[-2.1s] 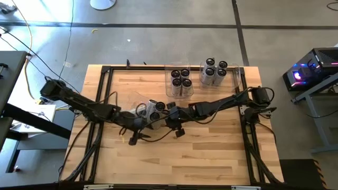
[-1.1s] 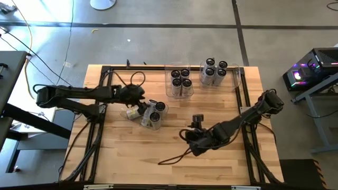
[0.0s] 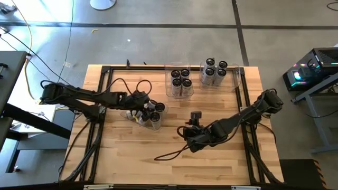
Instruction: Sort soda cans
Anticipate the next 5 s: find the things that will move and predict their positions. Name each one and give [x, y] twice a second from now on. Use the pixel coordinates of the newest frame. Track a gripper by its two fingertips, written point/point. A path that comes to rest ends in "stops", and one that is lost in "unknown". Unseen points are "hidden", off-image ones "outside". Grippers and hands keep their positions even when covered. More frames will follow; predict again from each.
silver soda can: [147, 112] [142, 104] [141, 93] [146, 86] [153, 91] [164, 93] [177, 94] [188, 100] [187, 123] [178, 128] [175, 132]
robot's left gripper: [150, 102]/[154, 109] [139, 94]/[143, 101] [138, 84]/[141, 93] [146, 70]/[149, 79] [155, 77]/[157, 87] [157, 86]/[157, 97] [151, 85]/[152, 99] [144, 91]/[147, 103] [140, 103]/[144, 114] [139, 107]/[142, 118] [139, 111]/[141, 122]
robot's right gripper: [185, 130]/[185, 123] [183, 118]/[184, 111] [177, 99]/[178, 93] [170, 91]/[170, 80] [155, 95]/[154, 83] [151, 102]/[151, 92] [159, 90]/[162, 81] [184, 102]/[191, 96] [181, 124]/[186, 118] [171, 130]/[176, 124] [169, 134]/[174, 127]

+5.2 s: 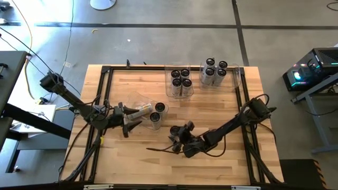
silver soda can with yellow band: [140, 111] [140, 111] [139, 111] [139, 111] [139, 111] [139, 110] [138, 103] [137, 104] [139, 116] [144, 123] [144, 126]
robot's left gripper: [139, 111]/[142, 121] [140, 111]/[142, 122] [137, 106]/[139, 116] [137, 108]/[140, 117] [138, 105]/[141, 114] [139, 106]/[141, 114] [136, 99]/[138, 107] [137, 102]/[140, 108] [139, 115]/[141, 122] [143, 122]/[144, 130] [143, 124]/[144, 133]
robot's right gripper: [168, 137]/[174, 128] [170, 136]/[176, 124] [181, 141]/[188, 127] [186, 146]/[193, 132] [186, 146]/[193, 132] [186, 148]/[192, 133] [177, 143]/[181, 129] [162, 128]/[162, 114] [151, 127]/[148, 121] [148, 124]/[143, 120] [149, 119]/[144, 115]

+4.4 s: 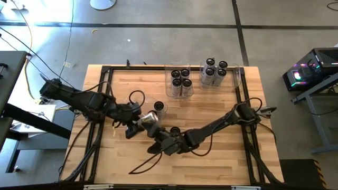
silver soda can with yellow band: [144, 122] [144, 125] [144, 128] [141, 139] [151, 139] [156, 142] [161, 144] [162, 142] [160, 138] [159, 139] [154, 136]
robot's left gripper: [142, 122]/[144, 130] [143, 124]/[144, 133] [143, 125]/[144, 134] [142, 116]/[141, 126] [131, 110]/[129, 123] [132, 126]/[133, 139] [142, 134]/[139, 148] [147, 134]/[145, 152] [159, 132]/[156, 150] [159, 137]/[156, 151] [155, 135]/[154, 147]
robot's right gripper: [148, 124]/[143, 121] [149, 119]/[144, 114] [149, 125]/[147, 120] [149, 135]/[147, 128] [157, 139]/[157, 130] [157, 147]/[158, 137] [161, 147]/[163, 136] [161, 146]/[162, 135] [159, 142]/[160, 131] [158, 142]/[159, 132] [156, 139]/[159, 125]

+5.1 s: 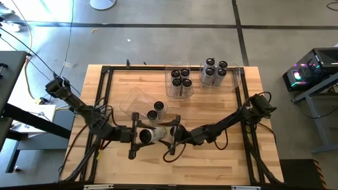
silver soda can with yellow band: [153, 135] [141, 125] [140, 114] [140, 102] [141, 102] [144, 104] [147, 105] stops
robot's left gripper: [154, 133]/[153, 146] [144, 119]/[146, 131] [130, 96]/[135, 106] [142, 94]/[145, 103] [146, 92]/[149, 100] [148, 96]/[150, 104] [151, 96]/[153, 105] [149, 92]/[152, 103] [142, 86]/[146, 98] [131, 88]/[137, 100] [131, 104]/[137, 116]
robot's right gripper: [156, 137]/[159, 123] [162, 126]/[168, 115] [175, 126]/[182, 114] [188, 113]/[196, 102] [187, 104]/[195, 93] [185, 98]/[193, 87] [184, 98]/[192, 87] [184, 98]/[191, 88] [181, 105]/[183, 92] [181, 127]/[180, 113] [172, 132]/[174, 119]

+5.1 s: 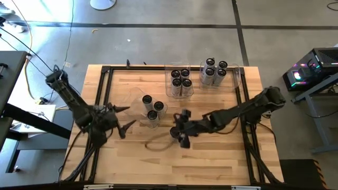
silver soda can: [175, 134] [175, 134] [175, 134] [175, 134] [175, 134] hidden [145, 113] [144, 115] stops
robot's left gripper: [130, 107]/[136, 120] [127, 115]/[132, 129] [126, 115]/[132, 129] [126, 119]/[130, 133] [126, 120]/[130, 134] [123, 123]/[126, 138] [122, 124]/[124, 138] [132, 116]/[137, 126] [135, 114]/[138, 119] [135, 115]/[137, 120] [131, 131]/[132, 134]
robot's right gripper: [172, 136]/[173, 123] [171, 139]/[173, 126] [170, 142]/[172, 129] [170, 137]/[172, 125] [170, 141]/[170, 131] [142, 132]/[143, 121] [137, 111]/[139, 101] [140, 114]/[141, 105] [140, 116]/[142, 107] [140, 117]/[142, 106] [144, 119]/[145, 106]

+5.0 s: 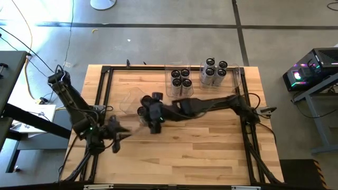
silver soda can: [144, 116] [144, 116] [144, 116] [144, 112] [144, 109] stops
clear plastic bin: [144, 108] [144, 108] [144, 108] [145, 105] [147, 102] stops
robot's left gripper: [131, 131]/[132, 134] [122, 138]/[122, 138] [127, 116]/[127, 116] [129, 104]/[129, 104] [128, 99]/[128, 99] [127, 107]/[127, 107] [129, 116]/[129, 116] [130, 107]/[130, 107] [124, 101]/[124, 101] [125, 107]/[125, 107] [132, 104]/[132, 104]
robot's right gripper: [144, 119]/[145, 106] [167, 140]/[166, 128] [171, 142]/[172, 136] [168, 137]/[168, 133] [168, 138]/[168, 134] [168, 139]/[168, 135] [168, 141]/[169, 137] [163, 137]/[164, 133] [160, 132]/[161, 128] [169, 139]/[169, 135] [164, 136]/[165, 132]

